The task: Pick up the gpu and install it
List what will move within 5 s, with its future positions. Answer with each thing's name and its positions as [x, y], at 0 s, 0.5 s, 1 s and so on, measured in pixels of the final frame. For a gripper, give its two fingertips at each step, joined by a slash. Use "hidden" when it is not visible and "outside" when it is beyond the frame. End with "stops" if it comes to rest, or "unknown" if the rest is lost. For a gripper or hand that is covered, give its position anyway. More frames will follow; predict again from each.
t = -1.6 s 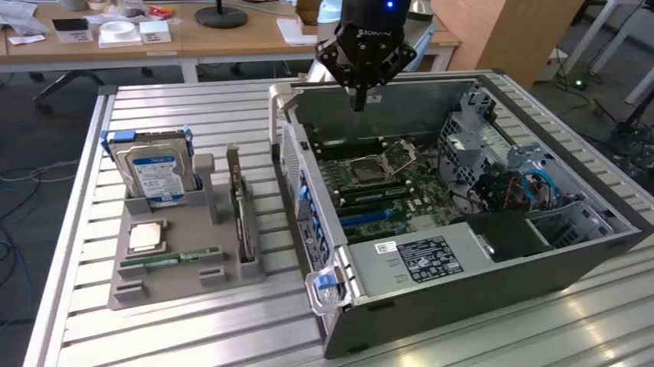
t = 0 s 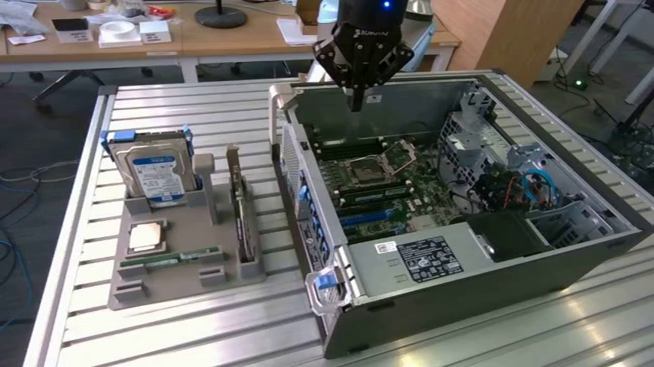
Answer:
gripper: [353, 108]/[352, 108] [346, 108]/[346, 108] [338, 109]/[337, 109] [328, 110]/[328, 110] [318, 111]/[318, 111] [308, 112]/[308, 112] [299, 113]/[299, 113] [292, 114]/[291, 114] [285, 114]/[284, 114] [278, 115]/[278, 115] [272, 116]/[271, 116]

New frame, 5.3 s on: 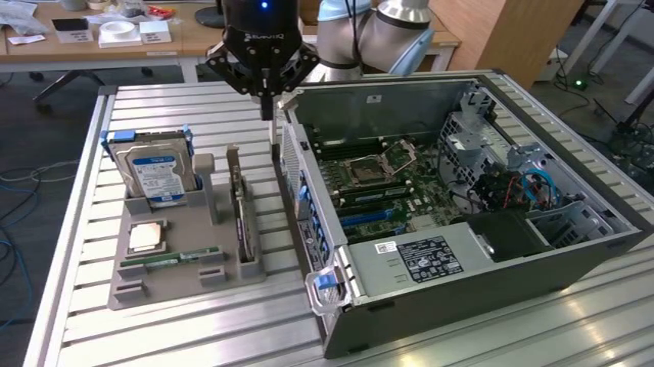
gripper: [267, 116]/[266, 116] [258, 117]/[257, 117] [249, 118]/[249, 118] [241, 119]/[241, 119] [234, 120]/[233, 120] [230, 121]/[229, 121] [226, 121]/[225, 121] [226, 122]/[225, 122] [226, 126]/[225, 126] [227, 132]/[226, 132] [227, 136]/[226, 136]

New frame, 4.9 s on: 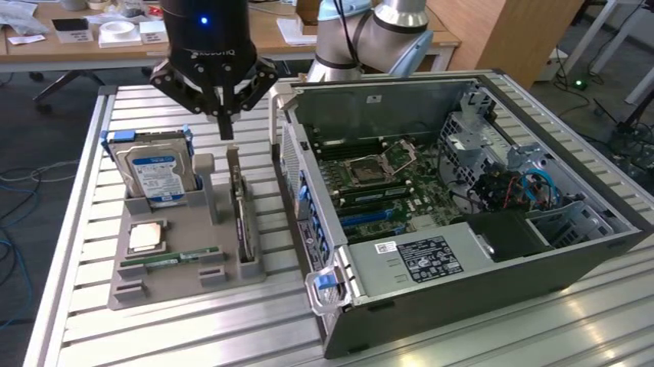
gripper: [227, 135]/[226, 135] [227, 138]/[226, 138] [226, 141]/[225, 141] [226, 141]/[225, 141] [226, 142]/[225, 142] [226, 142]/[225, 142] [226, 142]/[225, 142] [227, 142]/[224, 142] [236, 141]/[215, 143] [241, 140]/[209, 142] [241, 142]/[209, 144]

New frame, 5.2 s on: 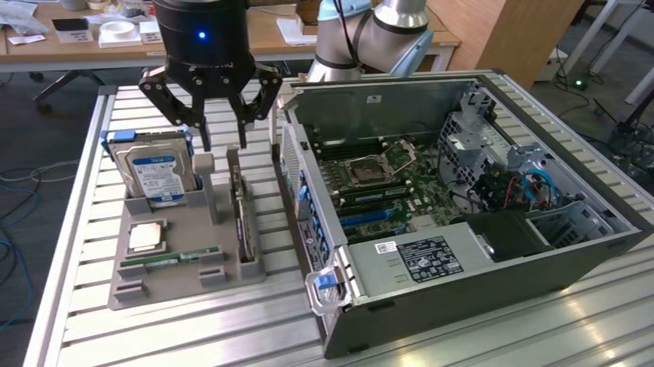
gripper: [241, 144]/[209, 146] [241, 148]/[209, 150] [241, 152]/[210, 155] [241, 155]/[210, 157] [241, 157]/[210, 160] [242, 159]/[211, 162] [242, 161]/[211, 163] [242, 163]/[212, 165] [242, 164]/[212, 166] stops

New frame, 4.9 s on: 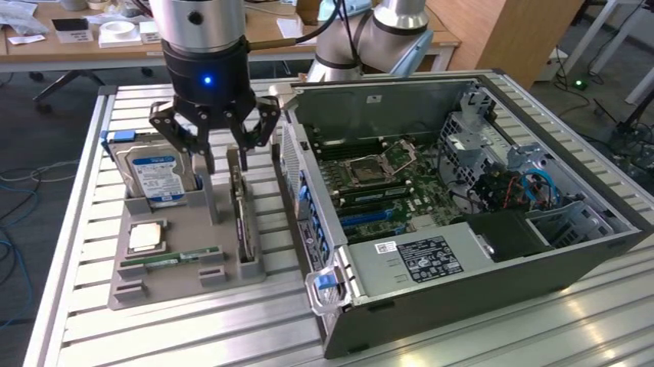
gripper: [242, 167]/[212, 170] [243, 170]/[213, 172] [243, 172]/[213, 175] [243, 175]/[214, 178] [243, 178]/[214, 181] [243, 180]/[214, 183] stops

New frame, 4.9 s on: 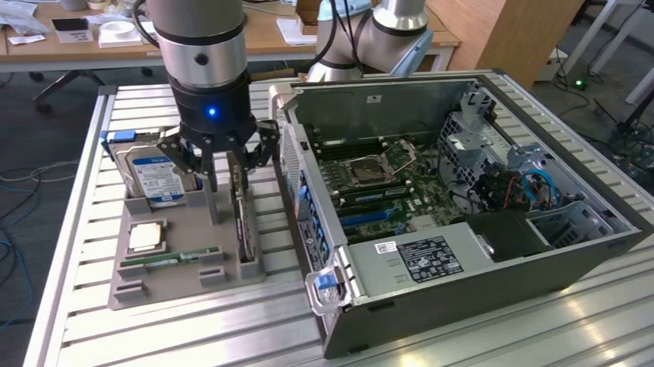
gripper: [244, 185]/[215, 187] [244, 185]/[215, 187] [244, 186]/[215, 189] [244, 189]/[216, 191] [244, 189]/[216, 192] [244, 190]/[216, 193] [244, 192]/[216, 194] [244, 193]/[217, 196] stops

